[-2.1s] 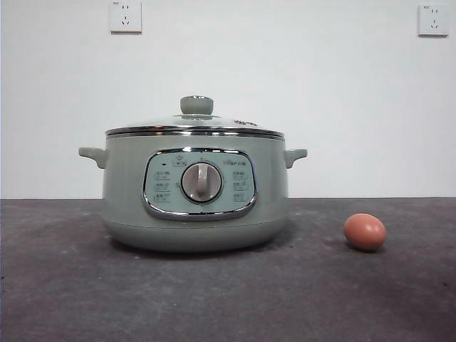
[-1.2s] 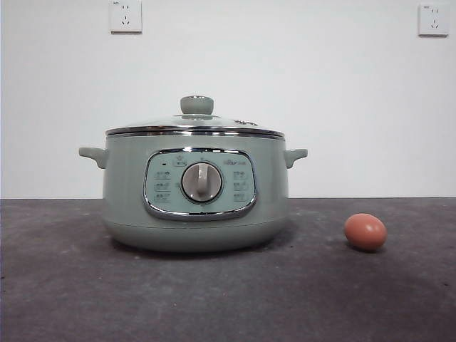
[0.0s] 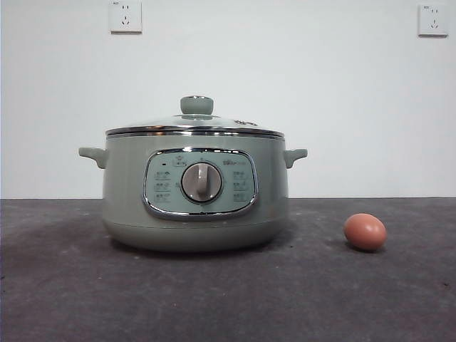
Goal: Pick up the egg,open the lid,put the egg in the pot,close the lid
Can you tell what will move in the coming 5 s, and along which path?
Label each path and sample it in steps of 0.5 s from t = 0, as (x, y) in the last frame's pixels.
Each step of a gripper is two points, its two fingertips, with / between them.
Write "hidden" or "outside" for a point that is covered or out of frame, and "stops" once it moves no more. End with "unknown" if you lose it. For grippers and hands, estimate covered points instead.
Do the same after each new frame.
glass pot lid with green knob: (195, 121) (195, 121) (195, 121) (195, 121) (195, 121) (195, 121) (195, 119) (182, 66) hidden (39, 2) hidden
left gripper: outside outside outside (171, 78)/(213, 60) (177, 114)/(218, 102) (183, 110)/(215, 107) (184, 108)/(212, 105) (167, 44)/(200, 41) outside outside outside
right gripper: outside outside outside outside outside outside outside outside (364, 129)/(429, 152) (332, 217)/(393, 224) (341, 235)/(388, 237)

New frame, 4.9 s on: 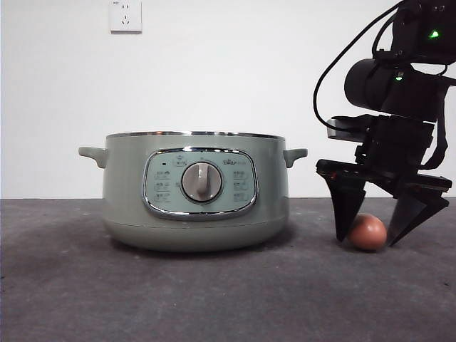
brown egg: (365, 232) (368, 211) (295, 76) (201, 107) hidden hidden hidden hidden hidden hidden hidden
glass pot lid with green knob: hidden hidden hidden hidden hidden hidden hidden (73, 10) (111, 34) (158, 74) (190, 98)
left gripper: outside outside outside outside outside outside outside outside outside (145, 51)/(179, 46) (178, 81)/(208, 78)
right gripper: (340, 241)/(389, 245) (342, 219)/(386, 216) (275, 79)/(310, 81) (181, 124)/(214, 126) (179, 189)/(213, 190) (177, 153)/(216, 159) (180, 43)/(223, 56) outside outside outside outside

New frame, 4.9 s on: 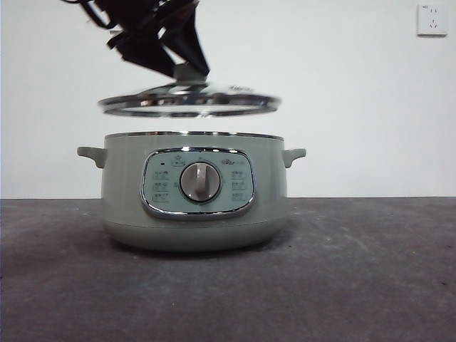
glass pot lid with green knob: (190, 96) (195, 115) (197, 121) stops
left gripper: (177, 78)/(207, 75) (184, 102)/(213, 100) (186, 110)/(215, 108) (180, 92)/(213, 84) outside outside outside outside outside outside outside

